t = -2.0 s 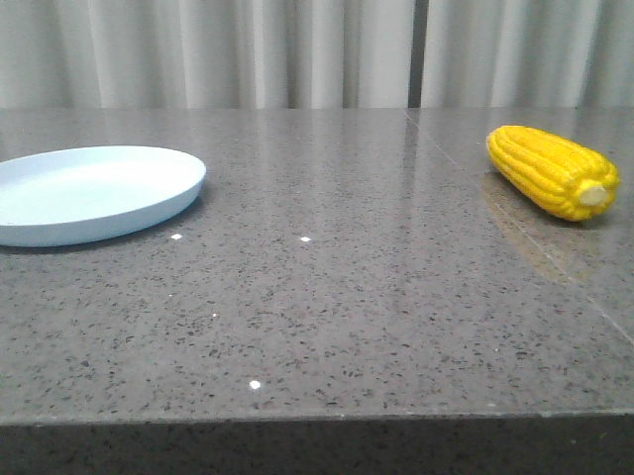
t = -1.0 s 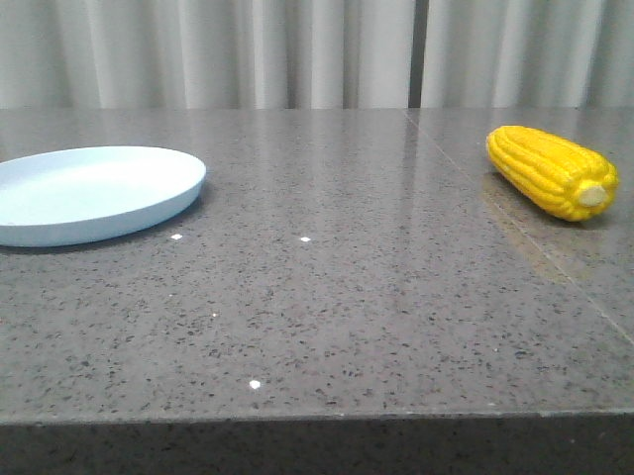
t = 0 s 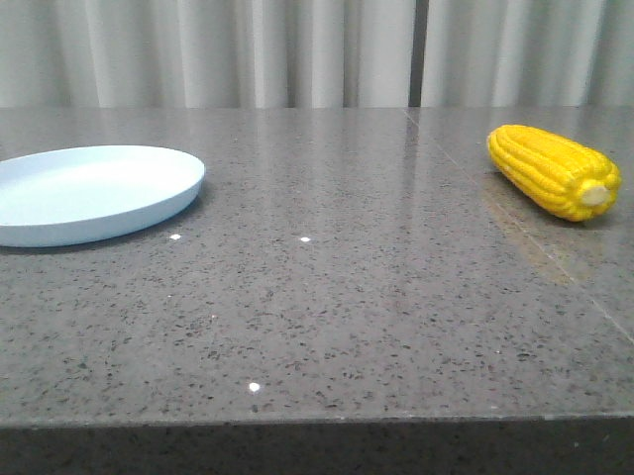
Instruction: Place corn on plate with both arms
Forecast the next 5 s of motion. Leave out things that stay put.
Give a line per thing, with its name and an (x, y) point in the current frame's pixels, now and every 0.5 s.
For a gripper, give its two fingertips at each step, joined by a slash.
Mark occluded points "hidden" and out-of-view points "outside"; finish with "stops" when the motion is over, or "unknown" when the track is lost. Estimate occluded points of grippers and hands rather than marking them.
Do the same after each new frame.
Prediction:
light blue plate: (77, 195) (77, 195) (77, 195) (77, 195) (77, 195) (77, 195) (89, 197) (176, 146) (256, 181) (276, 195) (276, 199)
robot's left gripper: outside outside outside outside outside outside outside (57, 114)/(59, 113) (152, 160)/(153, 159) (161, 167)/(171, 164) (99, 111)/(150, 103)

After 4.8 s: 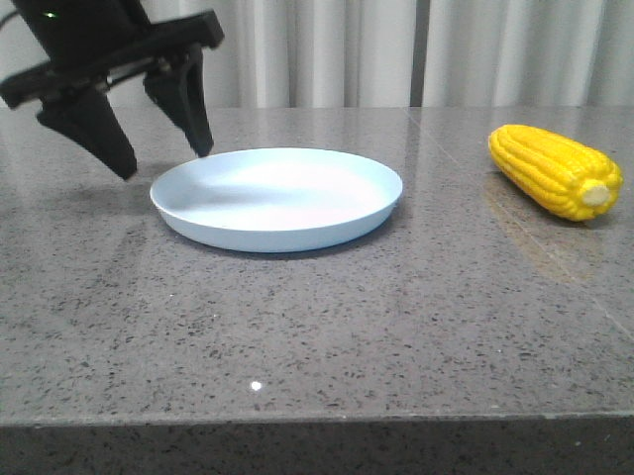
yellow corn cob: (554, 171) (554, 171) (554, 171) (554, 171) (554, 171) (554, 171) (554, 171) (557, 155) (488, 115) (337, 118) (299, 174)
robot's left gripper: (134, 154)/(190, 138) (4, 63)/(13, 62) outside outside outside stops
robot's right gripper: outside outside outside outside outside outside (536, 90)/(610, 106) (525, 173)/(573, 182) (477, 84)/(528, 95) (271, 127)/(327, 137) (273, 177)/(326, 183)

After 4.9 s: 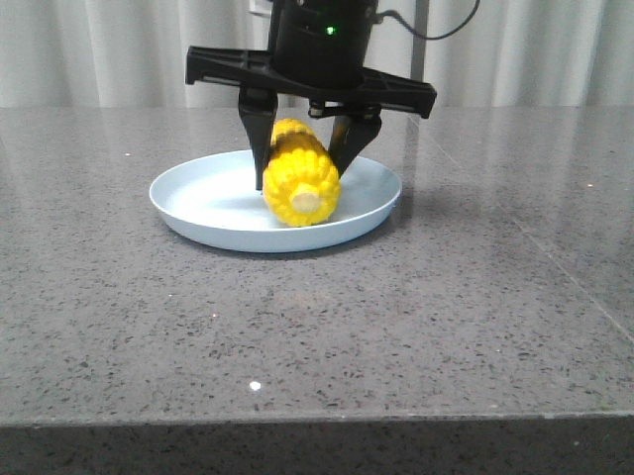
robot's right gripper: (273, 175)/(326, 182) (258, 117)/(335, 132) outside outside outside outside outside stops

